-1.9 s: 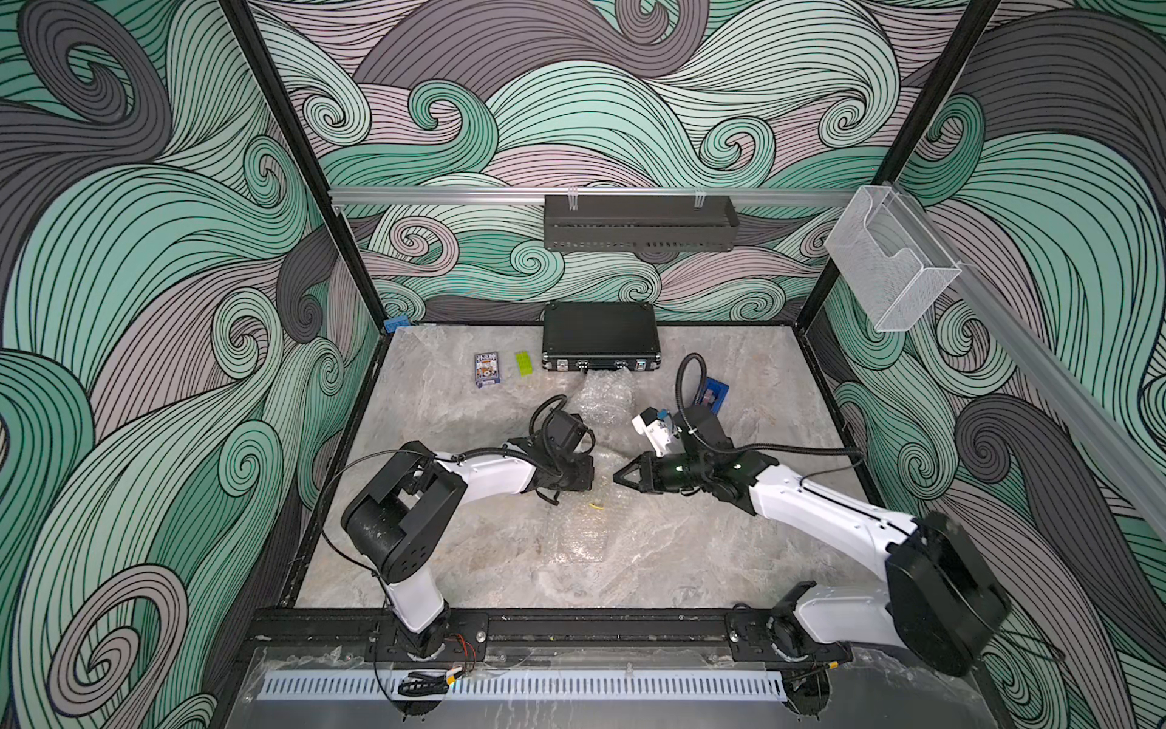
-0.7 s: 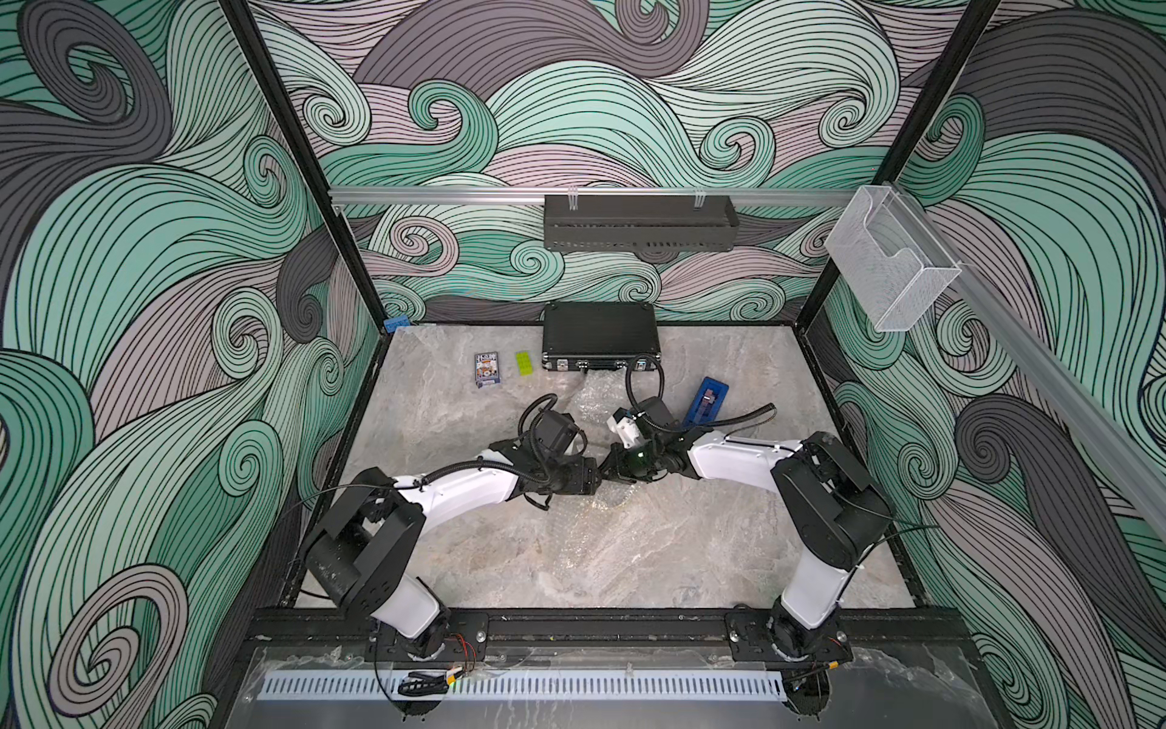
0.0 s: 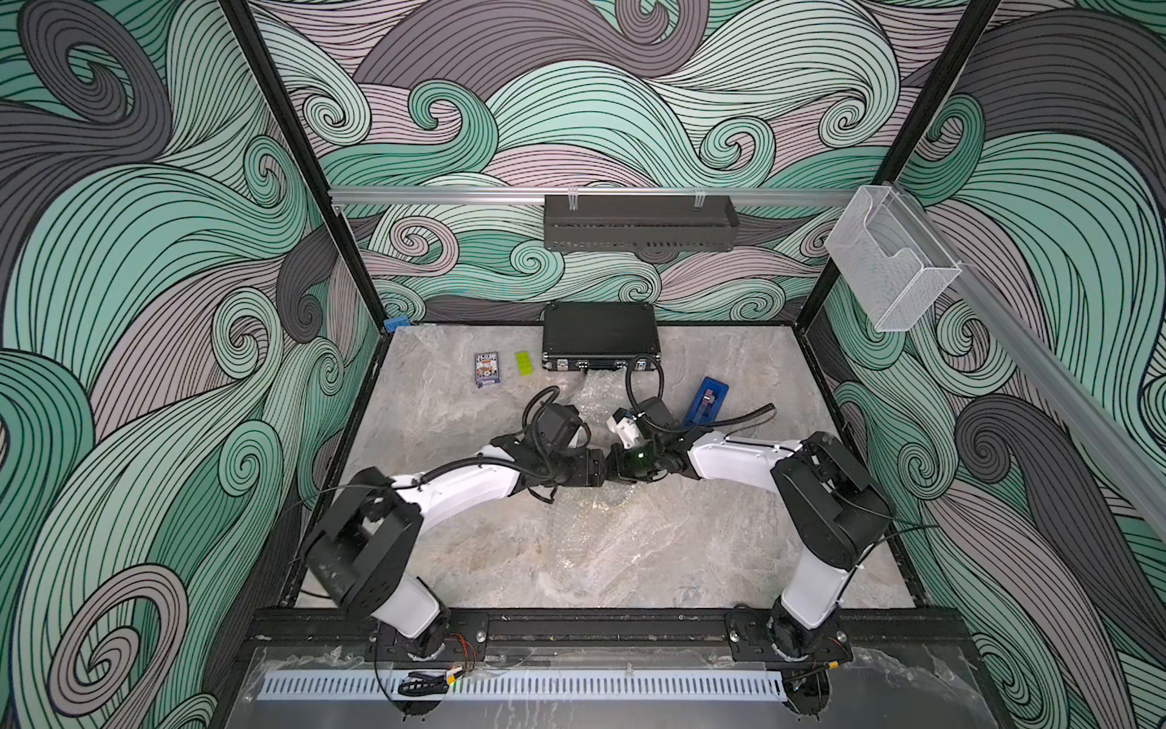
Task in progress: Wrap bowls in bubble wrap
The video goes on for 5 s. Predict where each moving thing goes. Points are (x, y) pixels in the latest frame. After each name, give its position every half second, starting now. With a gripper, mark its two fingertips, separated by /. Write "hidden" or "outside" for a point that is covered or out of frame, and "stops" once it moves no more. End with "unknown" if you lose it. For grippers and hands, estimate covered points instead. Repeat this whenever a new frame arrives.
clear bubble wrap sheet: (596, 498) (596, 498) (596, 498) (596, 498) (596, 498) (598, 494) (601, 482) (603, 472) stops
robot's left gripper: (573, 473)/(607, 472) (581, 488)/(594, 487) (582, 489)/(593, 489) (582, 489)/(593, 489) (582, 489)/(592, 488) (583, 488)/(590, 488) (585, 487)/(590, 487) (584, 485)/(588, 485) (568, 484)/(589, 483) (564, 479)/(598, 479) (565, 479)/(599, 478)
robot's right gripper: (597, 475)/(598, 475) (598, 477)/(599, 477) (608, 466)/(625, 462) (585, 569)/(603, 544) (547, 572)/(569, 551) (576, 542)/(576, 541) (619, 485)/(619, 485) (617, 477)/(617, 477) stops

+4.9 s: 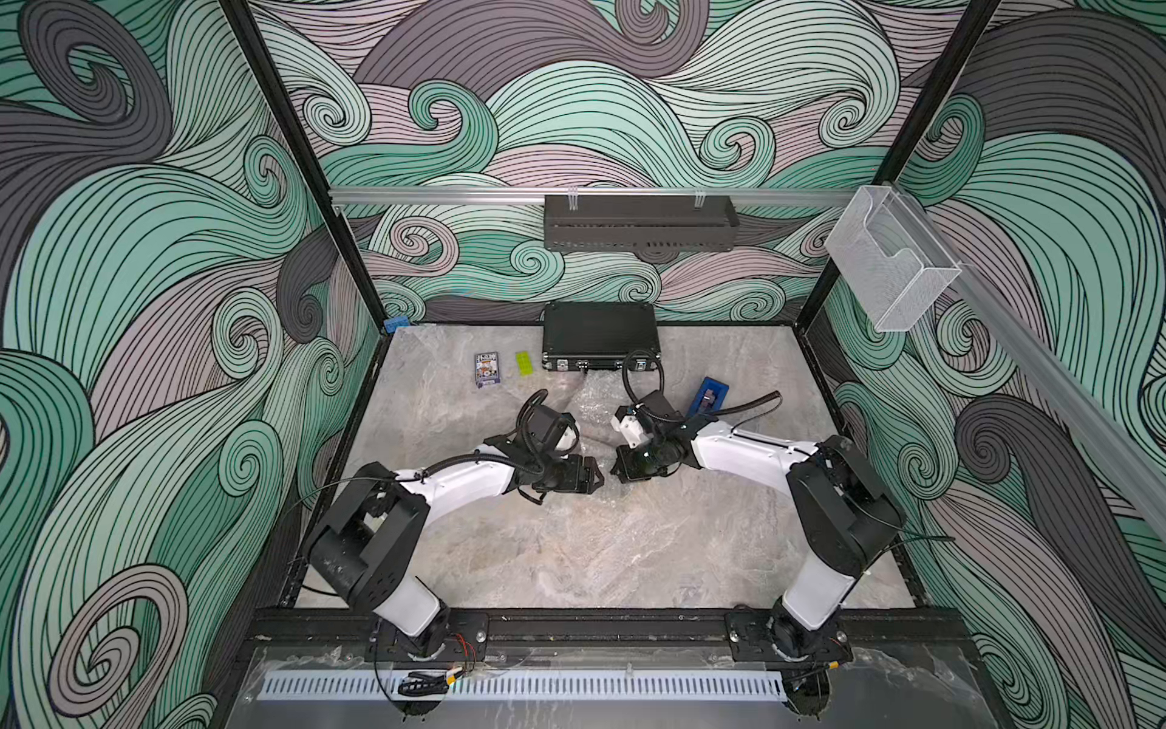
robot's right gripper: (614, 474)/(614, 474) (614, 475)/(614, 475) (614, 466)/(631, 462) (599, 500)/(617, 496) (624, 495)/(625, 495) (643, 489)/(645, 489) (639, 460)/(648, 460) (610, 462)/(613, 462) (631, 418)/(644, 420) (706, 404)/(717, 414) (697, 407)/(706, 419)

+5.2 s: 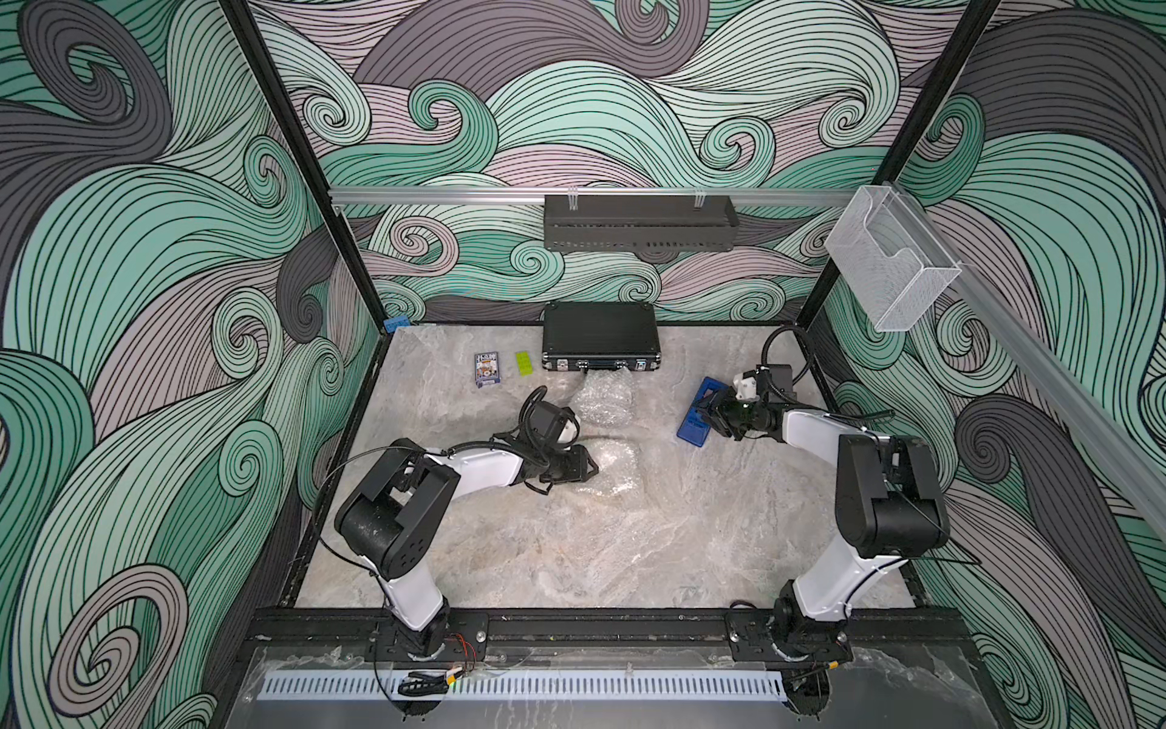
robot's right gripper: (694, 404)/(702, 415) (691, 405)/(696, 413) (694, 408)/(694, 409) (695, 408)/(696, 408) (681, 455)/(681, 455) (691, 468)/(691, 468) (695, 469)/(695, 470) (699, 489)/(699, 490) (656, 435)/(657, 435) (601, 430)/(601, 430) (594, 450)/(594, 450)

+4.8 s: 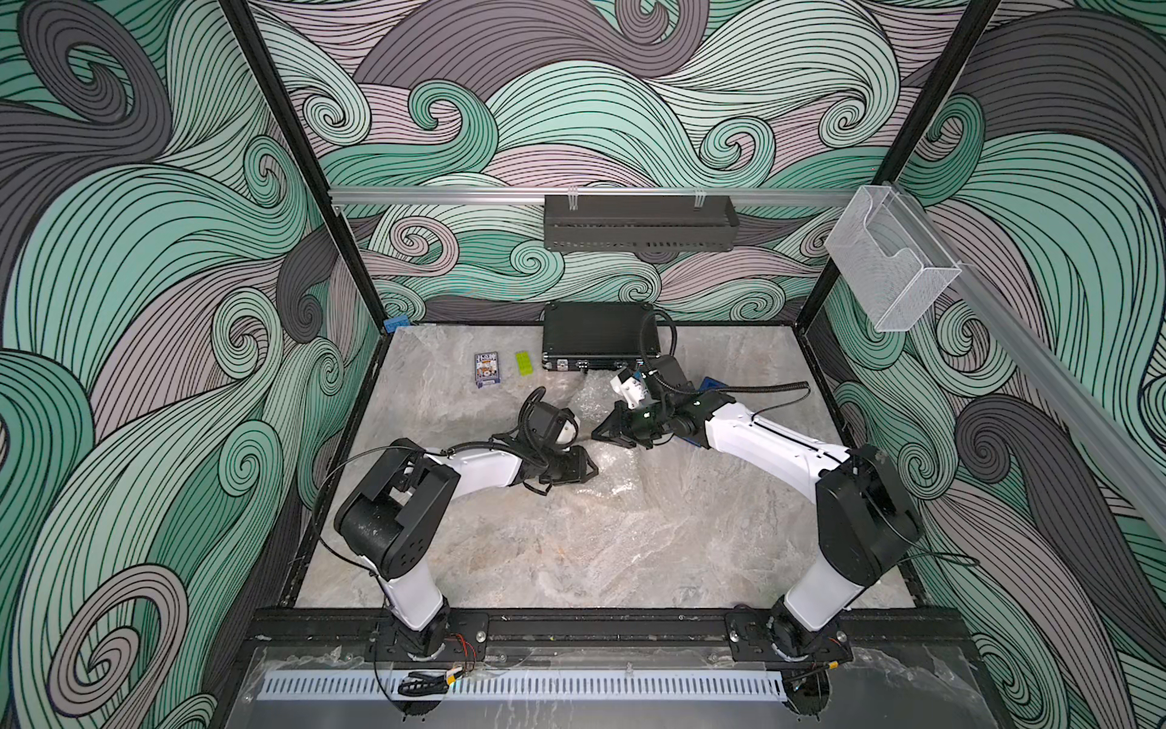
robot's left gripper: (583, 475)/(597, 473) (583, 475)/(597, 473) (583, 475)/(596, 473) (564, 468)/(592, 465) (567, 465)/(598, 467) (566, 449)/(596, 454) (578, 457)/(604, 461) (588, 456)/(603, 456) stops
robot's right gripper: (593, 436)/(594, 436) (602, 475)/(603, 475) (603, 476)/(603, 476) (603, 474)/(603, 474) (602, 474)/(603, 474) (602, 474)/(602, 474) (602, 474)/(602, 475) (602, 474)/(602, 474) (603, 473)/(603, 473) (605, 467)/(615, 469) (612, 448)/(613, 448)

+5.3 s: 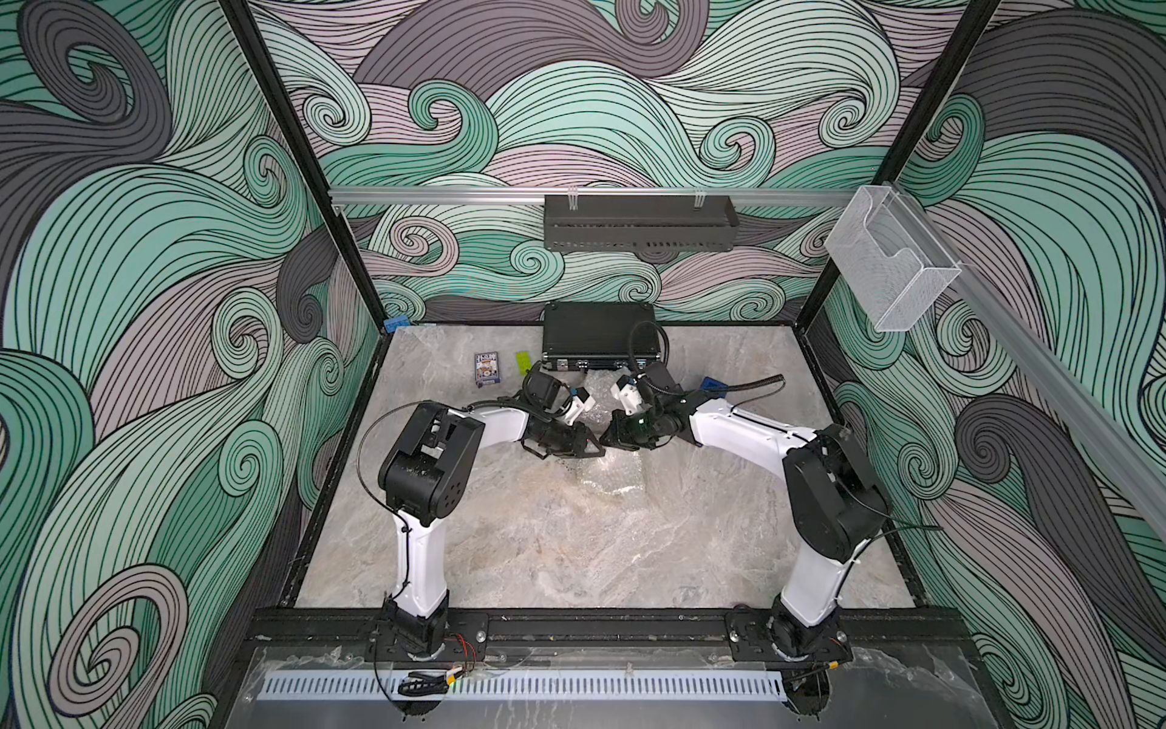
robot's left gripper: (595, 453)/(603, 453) (594, 453)/(602, 452) (594, 452)/(602, 452) (594, 452)/(602, 452) (593, 453)/(601, 453) (587, 451)/(602, 451) (535, 425)/(564, 427) (421, 443)/(470, 433) (421, 438)/(465, 433) (419, 418)/(463, 412) (424, 421)/(467, 416)
robot's right gripper: (602, 441)/(602, 441) (600, 438)/(601, 438) (597, 435)/(598, 435) (606, 434)/(606, 434) (608, 470)/(608, 470) (613, 449)/(621, 449) (647, 446)/(669, 445) (736, 448)/(786, 455) (753, 439)/(801, 452) (736, 411)/(780, 417) (729, 416)/(773, 420)

